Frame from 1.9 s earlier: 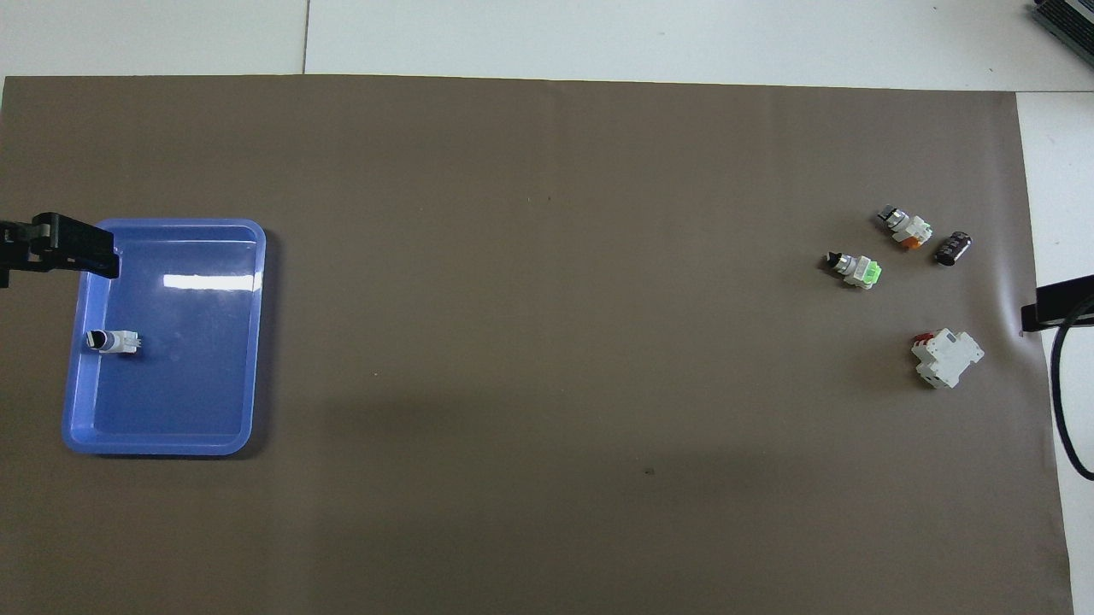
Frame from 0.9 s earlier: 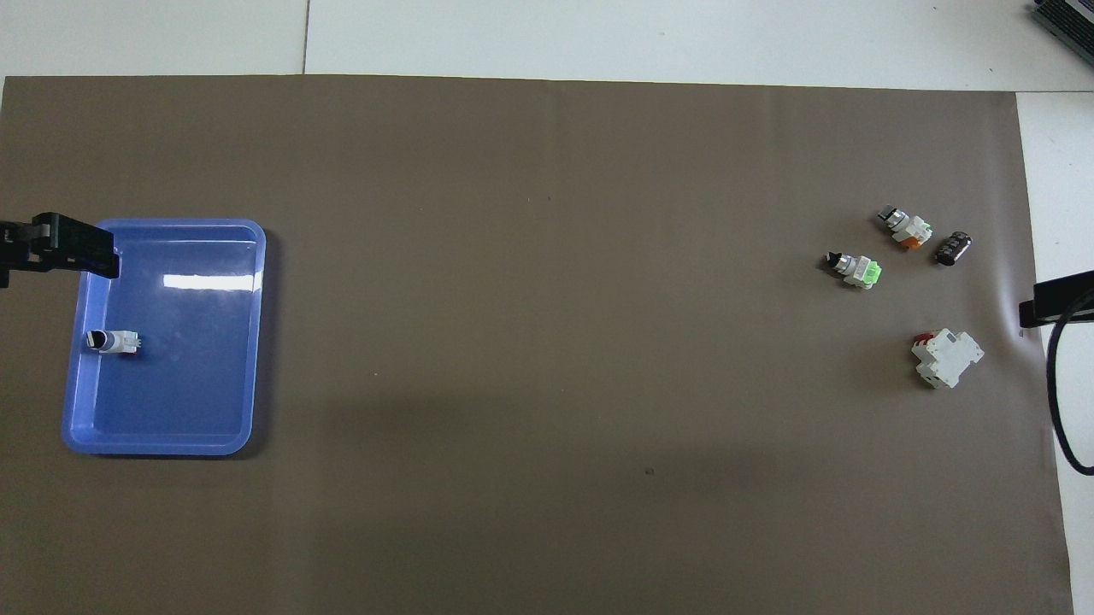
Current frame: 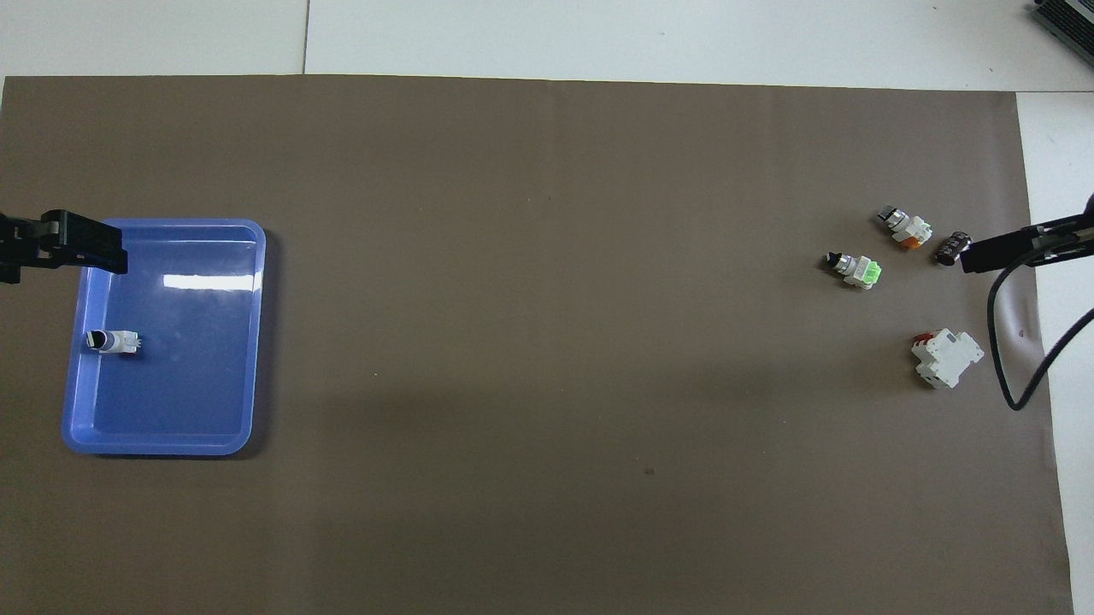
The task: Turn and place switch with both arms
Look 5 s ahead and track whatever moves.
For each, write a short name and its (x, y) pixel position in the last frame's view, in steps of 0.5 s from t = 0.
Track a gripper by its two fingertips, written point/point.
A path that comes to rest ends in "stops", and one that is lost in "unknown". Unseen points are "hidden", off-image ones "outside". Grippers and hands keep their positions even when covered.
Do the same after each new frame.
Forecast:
grey rotary switch with green base: (855, 270) (855, 270) (855, 270) (855, 270) (855, 270) (855, 268) (852, 261) (798, 251) (631, 282) (515, 300) (451, 320)
robot's left gripper: (120, 261)/(19, 270) (127, 252)/(29, 262) (126, 241)/(28, 250) (112, 237)/(13, 249) (100, 239)/(2, 253) (103, 245)/(6, 259) (104, 253)/(8, 267) (128, 265)/(46, 281) (156, 276)/(94, 301) (219, 276)/(184, 303) (309, 271)/(290, 296)
robot's right gripper: (1052, 243)/(967, 260) (933, 203)/(878, 238) (880, 228)/(850, 277) (871, 243)/(843, 290) (869, 248)/(845, 293) (867, 257)/(851, 286) (863, 261)/(852, 283) (816, 242)/(810, 269) (634, 270)/(631, 300) (521, 282)/(515, 314) (473, 306)/(466, 338)

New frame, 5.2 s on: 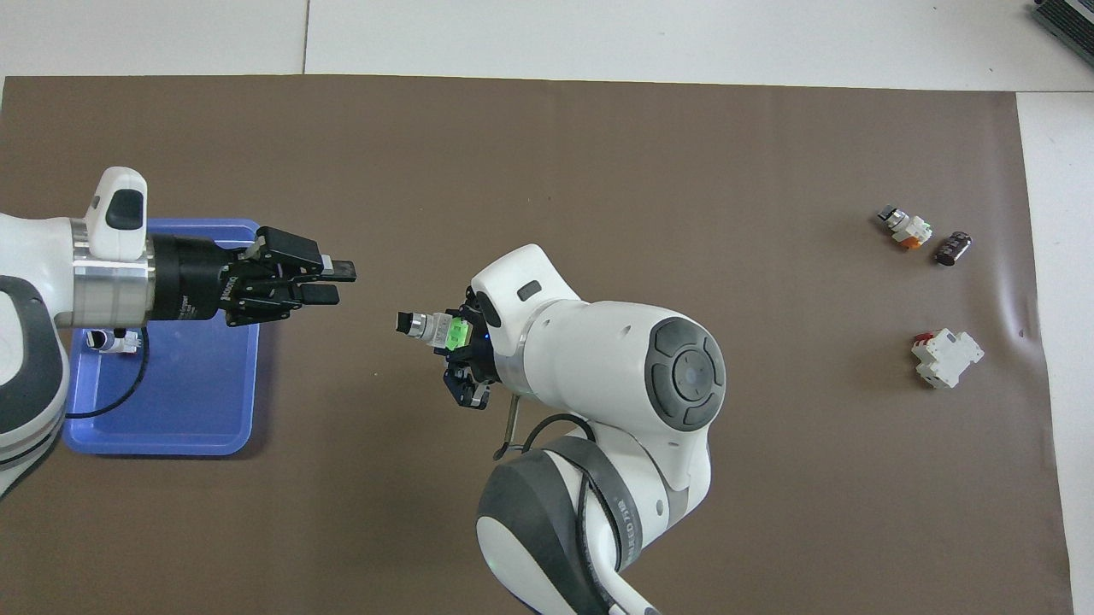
robot's left gripper: (354, 270)/(338, 293) (382, 294)/(369, 313) (369, 306)/(358, 325) (387, 314)/(375, 331) (408, 321)/(397, 333) (404, 324)/(400, 329) (405, 315)/(394, 328) (400, 315)/(397, 320) stops

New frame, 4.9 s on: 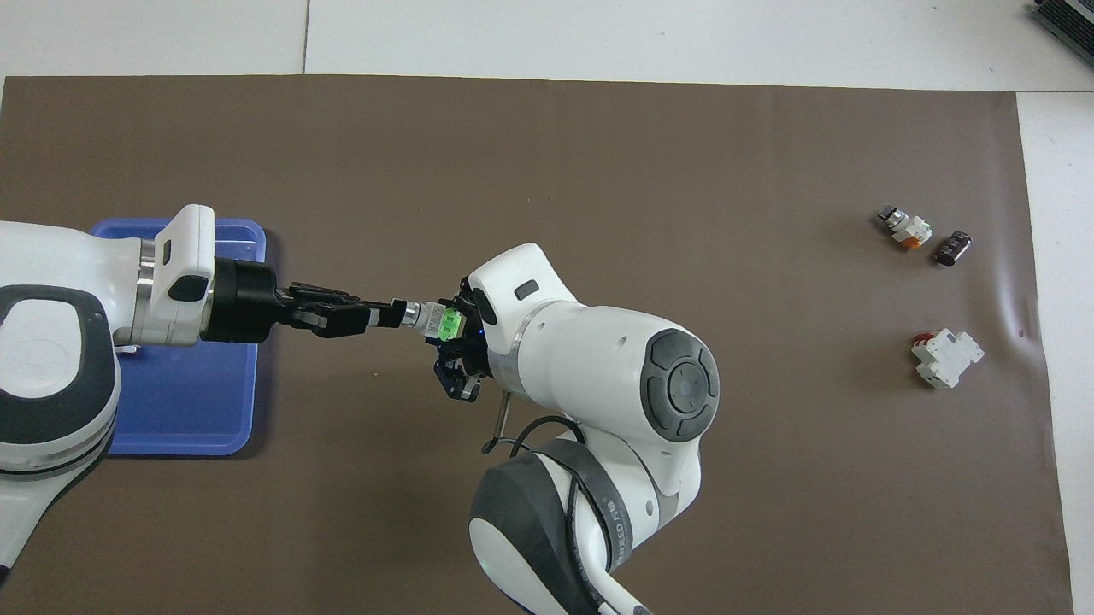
grey rotary switch with green base: (427, 318) (427, 318) (419, 318) (402, 323) (388, 330) (320, 334) (194, 343) (143, 331) (160, 313) (182, 324) (188, 331)
robot's left gripper: (398, 315)/(395, 312) (397, 315)/(394, 310) (388, 316)/(386, 308) (368, 322)/(366, 315) (361, 330)/(358, 323) (301, 333)/(298, 326) (166, 340)/(162, 334) (107, 337)/(100, 333) (142, 306)/(135, 304) (169, 329)/(162, 329) (173, 331)/(155, 328)
robot's right gripper: (443, 305)/(432, 337) (442, 304)/(432, 336) (435, 303)/(425, 336) (417, 308)/(407, 342) (455, 272)/(428, 348) (636, 186)/(594, 254) (828, 149)/(767, 199) (974, 211)/(890, 221) (1024, 290)/(937, 283) (1043, 297)/(952, 290) (1059, 293)/(965, 286)

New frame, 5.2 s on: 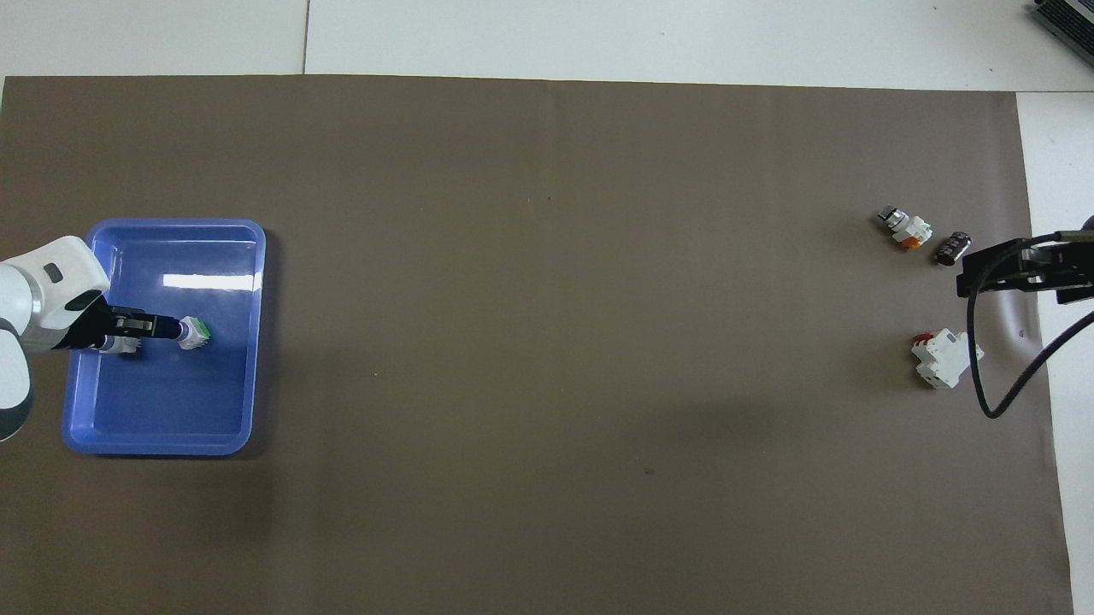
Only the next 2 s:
robot's left gripper: (175, 326)/(142, 321) (126, 287)/(90, 284) (108, 271)/(63, 266) (164, 268)/(102, 261) (128, 260)/(28, 256)

